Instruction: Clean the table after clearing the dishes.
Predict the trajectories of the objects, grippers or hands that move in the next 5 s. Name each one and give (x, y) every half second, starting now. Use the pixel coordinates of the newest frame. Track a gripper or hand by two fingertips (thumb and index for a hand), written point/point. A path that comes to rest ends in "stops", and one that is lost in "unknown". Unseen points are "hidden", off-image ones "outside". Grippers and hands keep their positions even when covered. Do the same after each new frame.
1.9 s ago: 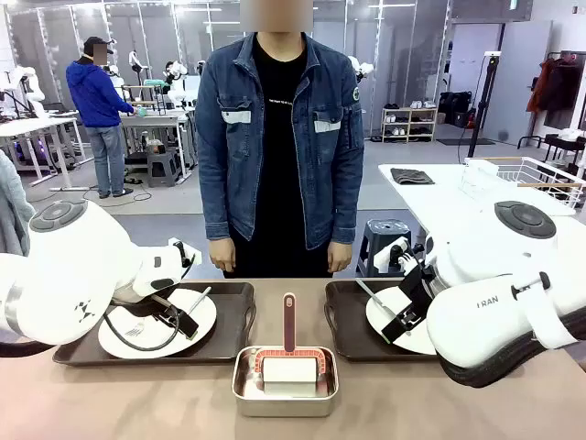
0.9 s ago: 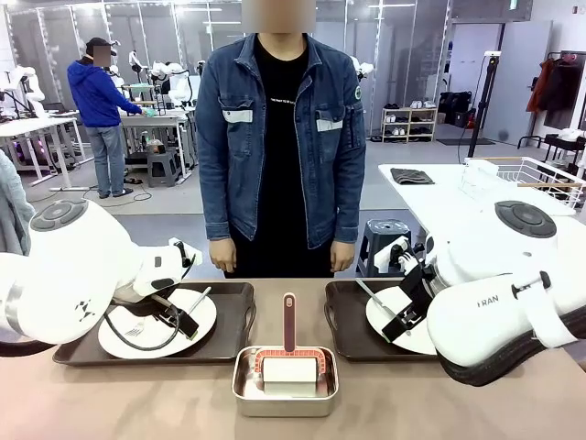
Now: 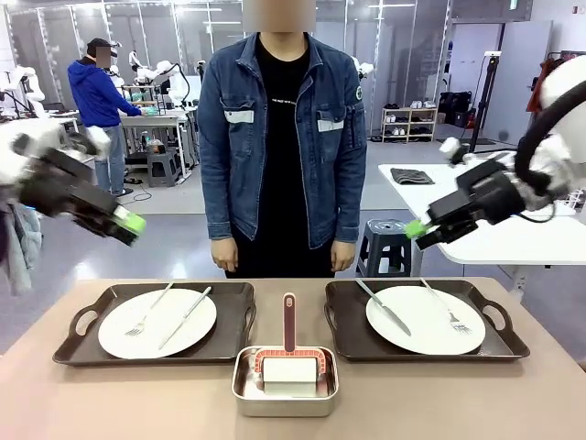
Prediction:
dark brown tray: (159, 324) (159, 324) (159, 324) (159, 324) (159, 324) (170, 311) (295, 239) (404, 203) (430, 203) (442, 199) (443, 199)
white plate: (157, 324) (157, 324) (157, 324) (157, 324) (157, 324) (168, 310) (295, 236) (403, 202) (428, 201) (440, 198) (441, 198)
silver fork: (149, 311) (149, 311) (149, 311) (149, 311) (149, 311) (157, 298) (277, 235) (391, 204) (424, 203) (439, 200) (440, 200)
silver knife: (185, 317) (185, 317) (185, 317) (185, 317) (185, 317) (190, 306) (299, 233) (399, 200) (424, 199) (439, 196) (439, 196)
hand on the left: (236, 266)/(232, 271) (238, 266)/(233, 271) (238, 264)/(234, 270) (203, 266)/(198, 275) (107, 282)/(87, 295) (111, 286)/(94, 292) (221, 238)/(213, 247) (370, 216)/(363, 225) (432, 214)/(428, 222) (444, 209)/(439, 218) (443, 203)/(438, 211)
hand on the right: (331, 266)/(334, 271) (332, 267)/(336, 272) (337, 268)/(340, 273) (318, 271)/(324, 278) (246, 282)/(257, 296) (253, 276)/(262, 285) (326, 214)/(334, 220) (379, 182)/(388, 180) (385, 176)/(393, 181) outside outside
robot's left gripper: (137, 227)/(133, 240) outside/(11, 261) outside outside outside outside outside outside outside (73, 174)/(61, 185) (180, 248)/(171, 235)
robot's right gripper: (418, 245)/(410, 229) (520, 261)/(534, 225) outside outside stops

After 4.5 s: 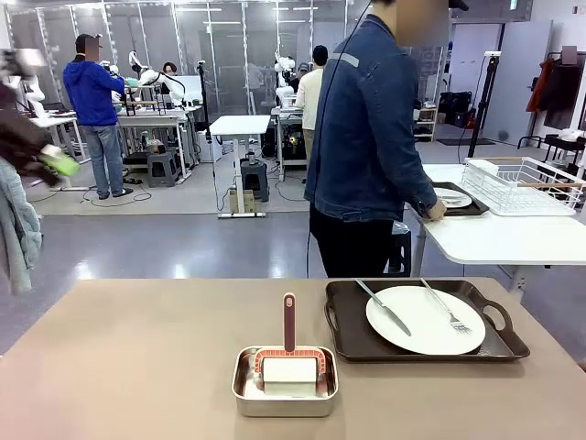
silver fork: (439, 200) (440, 200) (441, 199) (441, 199) (440, 198) (433, 180) (427, 158) (433, 156) (441, 152) (456, 155) (470, 158)
dark gray towel: (412, 176) (411, 177) (410, 177) (409, 178) (407, 176) (413, 159) (429, 147) (435, 149) (433, 141) (427, 143) (420, 145)
hand on the left: (444, 209)/(439, 218) (443, 203)/(438, 211) (441, 197)/(437, 203) (439, 192)/(436, 196) (431, 191)/(427, 195) (432, 175)/(426, 182) (435, 155)/(430, 167) (436, 159)/(431, 170) (448, 157)/(443, 168) (464, 156)/(458, 167) (479, 155)/(473, 166)
robot's left gripper: (73, 174)/(61, 185) (180, 248)/(171, 235) (190, 275)/(185, 257) (195, 276)/(192, 256) (250, 272)/(256, 251) (275, 276)/(284, 258) (282, 300)/(290, 285) (290, 319)/(296, 306) (288, 327)/(293, 318) (289, 328)/(291, 321) (289, 327)/(291, 325)

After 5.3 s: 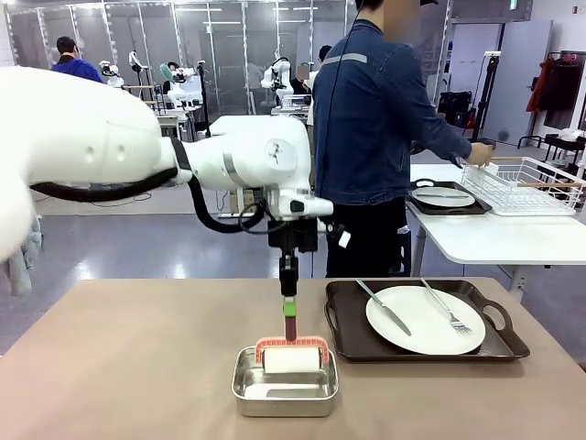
pink lint roller: (291, 343) (249, 329) (206, 316) (193, 302) (199, 294) (202, 313) (185, 326) (139, 328) (84, 325) (64, 305) (66, 272)
silver knife: (441, 196) (439, 187) (438, 178) (433, 171) (428, 167) (428, 168) (433, 165) (462, 157) (477, 163) (477, 169) (477, 169)
dark gray towel: (417, 147) (417, 150) (417, 153) (424, 158) (432, 165) (425, 171) (428, 163) hidden (406, 171) (414, 173) (431, 169)
hand on the left: (489, 155)/(483, 165) (470, 162)/(463, 173) (452, 169)/(443, 181) (435, 169)/(429, 181) (425, 165)/(421, 176) (428, 163)/(423, 174) (440, 157)/(434, 168) (473, 149)/(466, 159) (468, 171)/(463, 177) (450, 200)/(443, 205) (448, 192)/(439, 198)
robot's left gripper: (290, 317)/(291, 315) (227, 263)/(223, 263) (172, 290)/(166, 293) (178, 285)/(172, 287) (184, 274)/(179, 279) (185, 299)/(181, 305) (175, 315)/(172, 321) (119, 318)/(117, 324) (59, 313)/(55, 319) (45, 288)/(40, 293) (48, 251)/(41, 254)

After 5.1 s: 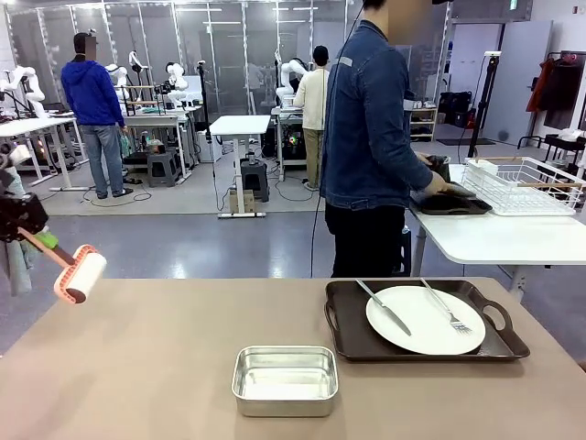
pink lint roller: (68, 266) (124, 264) (113, 263) (120, 260) (183, 261) (250, 279) (276, 327) (277, 345) (277, 352) (283, 353) (283, 354)
white plate: (445, 189) (444, 172) (446, 171) (450, 175) (444, 173) (453, 167) (534, 140) (549, 152) (548, 167) (552, 170) (552, 170)
dark gray towel: (435, 170) (430, 167) (447, 163) (442, 166) (439, 163) (427, 168) (422, 165) hidden hidden hidden hidden
hand on the left: (448, 186)/(438, 192) (451, 165)/(440, 175) (443, 168)/(435, 177) (443, 171)/(435, 181) (442, 171)/(433, 180) (450, 164)/(442, 175) (532, 140)/(524, 152) (554, 143)/(553, 154) (536, 166)/(538, 176) (488, 202)/(487, 212) (446, 214)/(447, 222)
hand on the right: (428, 162)/(434, 159) outside (442, 160)/(450, 156) outside (433, 156)/(439, 151) outside outside outside outside outside outside
robot's left gripper: (54, 246)/(47, 249) (112, 243)/(104, 244) (95, 242)/(88, 244) (98, 242)/(90, 244) (182, 237)/(176, 234) (253, 262)/(253, 255) (278, 307)/(280, 300) (275, 329)/(276, 323) (277, 332)/(278, 327) (282, 329)/(283, 320) (282, 313)/(281, 297)

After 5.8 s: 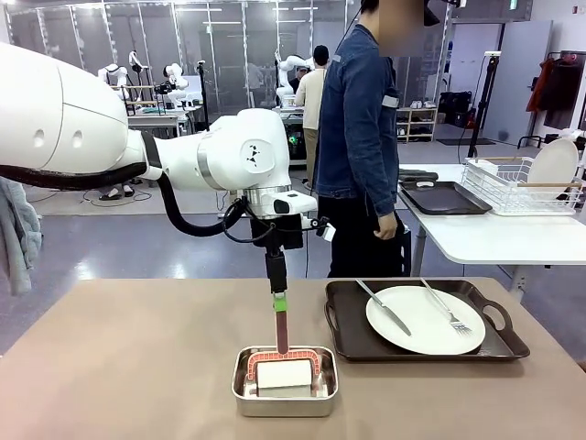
dark brown tray: (423, 320) (423, 320) (423, 320) (423, 320) (423, 320) (423, 320) (423, 320) (423, 320) (419, 317) (399, 305) (360, 279)
white plate: (426, 320) (426, 320) (426, 320) (426, 320) (426, 320) (426, 320) (426, 320) (426, 320) (422, 317) (405, 302) (366, 272)
silver fork: (447, 308) (447, 308) (447, 308) (447, 308) (447, 308) (447, 308) (447, 308) (447, 308) (442, 305) (419, 289) (371, 259)
silver knife: (385, 308) (385, 308) (385, 308) (385, 308) (385, 308) (385, 308) (385, 308) (385, 308) (382, 306) (367, 296) (342, 275)
hand on the left: (380, 233)/(384, 238) (328, 245)/(330, 251) (277, 257)/(276, 264) (252, 263)/(249, 270) (245, 266)/(241, 273) (245, 269)/(241, 276) (249, 266)/(245, 274) (263, 261)/(260, 269) (321, 280)/(317, 293) (311, 284)/(309, 297) (285, 275)/(286, 286)
hand on the right: outside outside (355, 249)/(360, 254) (353, 257)/(358, 262) (349, 269)/(354, 274) (352, 275)/(357, 280) (382, 267)/(390, 272) (433, 255)/(448, 258) (461, 282)/(476, 290) (428, 269)/(443, 271) (368, 242)/(381, 244)
robot's left gripper: (281, 310)/(280, 295) (282, 311)/(280, 295) (280, 299)/(275, 285) (203, 218)/(182, 226) (51, 198)/(47, 235) outside stops

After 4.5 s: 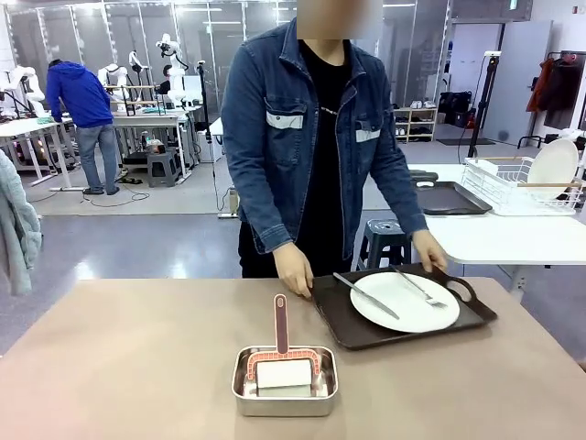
dark brown tray: (399, 305) (360, 279) (387, 232) (423, 191) (434, 192) (440, 194) (444, 195) stops
white plate: (405, 302) (366, 272) (392, 227) (424, 187) (432, 188) (436, 190) (440, 193) stops
silver fork: (419, 289) (371, 259) (390, 218) (416, 182) (423, 183) (428, 186) (432, 189) stops
silver knife: (367, 296) (342, 275) (375, 231) (415, 192) (427, 192) (432, 194) stops
hand on the left: (311, 284)/(309, 297) (285, 275)/(286, 286) (340, 236)/(337, 246) (404, 201)/(396, 210) (432, 199)/(425, 208) outside outside outside (438, 184)/(433, 191) (436, 191)/(428, 196) (439, 193)/(431, 199)
hand on the right: (428, 269)/(443, 271) (368, 242)/(381, 244) (374, 209)/(385, 208) (386, 180)/(396, 177) outside outside outside outside outside outside outside
robot's right gripper: outside outside outside outside (572, 234)/(566, 207) (415, 219)/(401, 218) (364, 273)/(352, 290) (369, 258)/(357, 273) (367, 259)/(356, 274) (322, 278)/(319, 294) (300, 298)/(304, 314)

